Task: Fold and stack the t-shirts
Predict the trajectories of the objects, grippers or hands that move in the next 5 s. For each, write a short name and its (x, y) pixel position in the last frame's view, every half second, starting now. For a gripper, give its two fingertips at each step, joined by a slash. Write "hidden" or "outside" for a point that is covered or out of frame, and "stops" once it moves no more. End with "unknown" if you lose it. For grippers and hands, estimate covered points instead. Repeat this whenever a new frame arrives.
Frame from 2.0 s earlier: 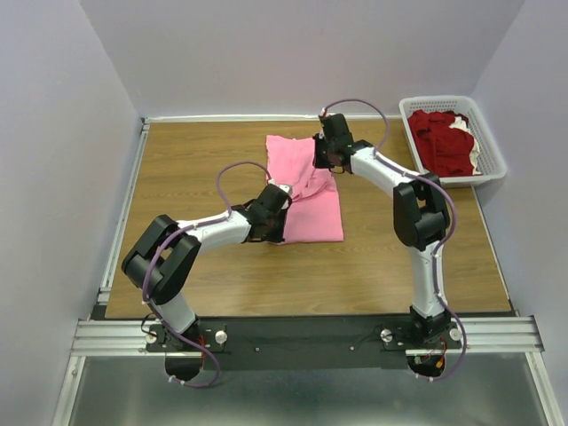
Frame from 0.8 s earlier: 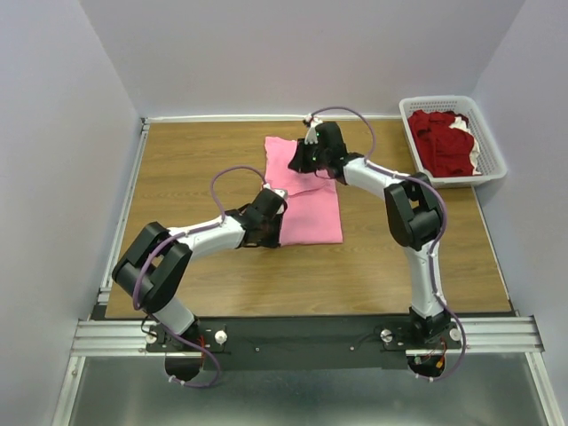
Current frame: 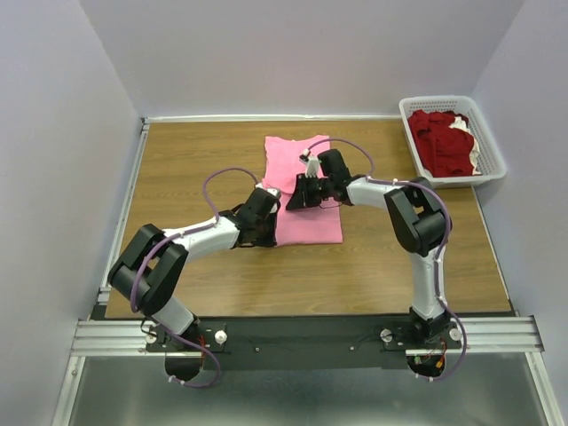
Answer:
robot's left gripper: (275, 242)/(275, 242) (273, 244)/(273, 244) (269, 197)/(269, 197) (272, 181)/(272, 181) (265, 174)/(266, 174) (277, 235)/(277, 235) (268, 237)/(268, 237) (241, 223)/(258, 219) (224, 223)/(247, 217) (223, 230)/(247, 226) (224, 231)/(248, 227)
robot's right gripper: (287, 208)/(289, 208) (294, 170)/(296, 170) (306, 183)/(309, 184) (321, 182)/(323, 185) (327, 182)/(329, 186) (317, 228)/(320, 232) (322, 229)/(324, 233) (278, 224)/(281, 228) (283, 230)/(289, 234) (327, 225)/(342, 227) (333, 241)/(347, 242)

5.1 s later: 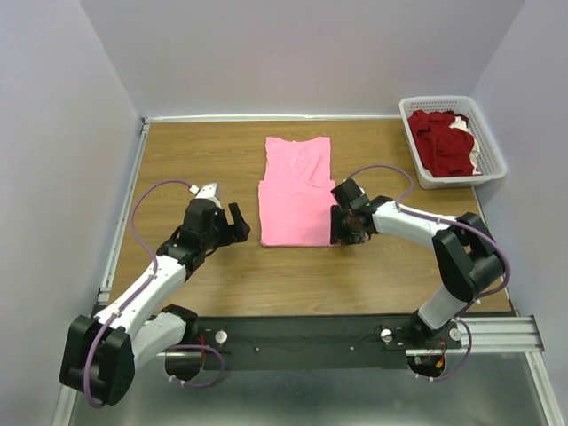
pink t-shirt: (298, 194) (298, 194) (298, 194) (298, 194) (298, 194) (298, 194) (290, 226) (292, 243) (285, 223) (291, 212) (288, 209)
robot's left gripper: (224, 231)/(248, 227) (231, 226)/(256, 223) (242, 235)/(266, 236) (252, 238)/(268, 239) (258, 240)/(270, 241) (268, 240)/(268, 240) (269, 281)/(269, 281) (265, 261)/(265, 261) (249, 211)/(249, 211) (260, 188)/(260, 188) (255, 185)/(255, 185)
robot's right gripper: (332, 241)/(347, 242) (333, 243)/(345, 243) (335, 243)/(335, 243) (335, 245)/(335, 245) (335, 244)/(335, 244) (335, 244)/(335, 244) (331, 280)/(331, 280) (324, 262)/(324, 262) (326, 207)/(326, 207) (335, 193)/(335, 193) (324, 183)/(324, 183)

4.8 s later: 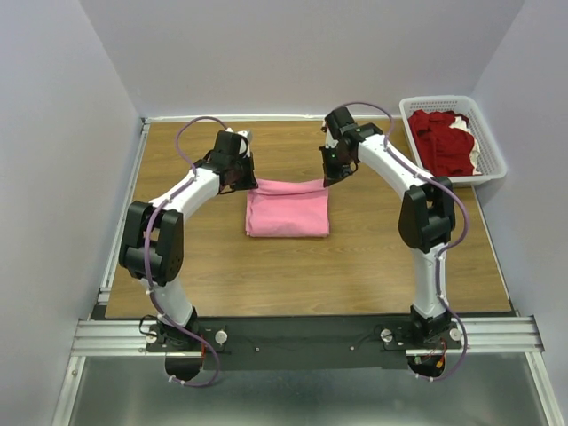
robot's left gripper: (256, 185)/(256, 185) (254, 186)/(259, 186) (252, 178)/(255, 177) (269, 183)/(269, 183) (262, 175)/(262, 175) (266, 192)/(267, 191) (254, 220)/(254, 220) (207, 180)/(219, 177) (198, 191)/(212, 187) (210, 200)/(233, 197) (245, 198)/(265, 198)
robot's right gripper: (326, 185)/(326, 185) (326, 193)/(329, 193) (321, 170)/(327, 170) (306, 187)/(309, 188) (318, 172)/(321, 173) (303, 190)/(306, 194) (311, 216)/(314, 222) (268, 200)/(271, 204) (265, 216)/(269, 221) (294, 194)/(306, 197) (333, 200)/(359, 201)

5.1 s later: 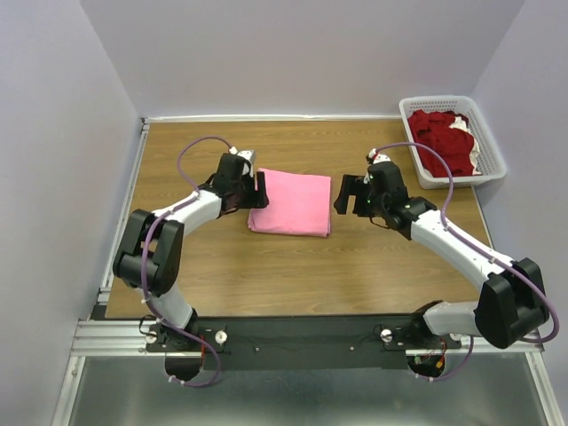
pink t-shirt: (290, 203) (288, 203) (257, 175) (211, 149) (181, 144) (155, 140) stops
robot's left gripper: (249, 202)/(268, 202) (255, 209)/(263, 209) (231, 183)/(231, 183) (176, 150)/(176, 150) (147, 138)/(147, 138) (120, 141)/(136, 143) (155, 120)/(162, 120) (174, 127)/(180, 127) (182, 143)/(190, 142) (189, 149)/(195, 148) (193, 150)/(198, 149)
robot's right gripper: (337, 204)/(363, 205) (341, 213)/(367, 213) (340, 213)/(367, 212) (331, 209)/(356, 207) (322, 200)/(347, 201) (320, 203)/(344, 204) (324, 200)/(349, 201) (326, 202)/(351, 203) (330, 208)/(355, 209) (334, 210)/(359, 211) (336, 209)/(361, 209)

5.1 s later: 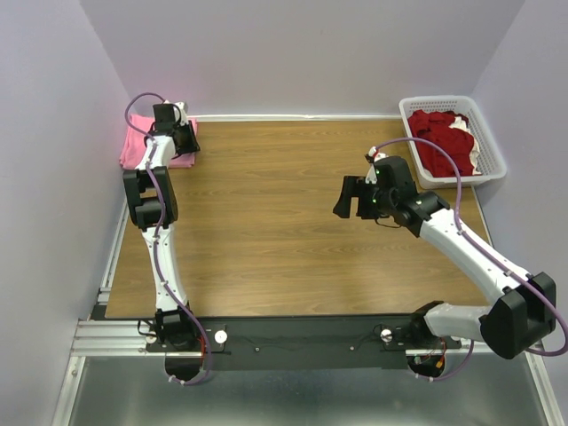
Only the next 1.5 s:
robot's left gripper: (194, 150)/(199, 149) (194, 152)/(208, 149) (221, 113)/(243, 115) (149, 173)/(182, 166)
robot's right gripper: (336, 210)/(361, 210) (337, 208)/(363, 208) (366, 185)/(396, 189) (416, 182)/(450, 192)

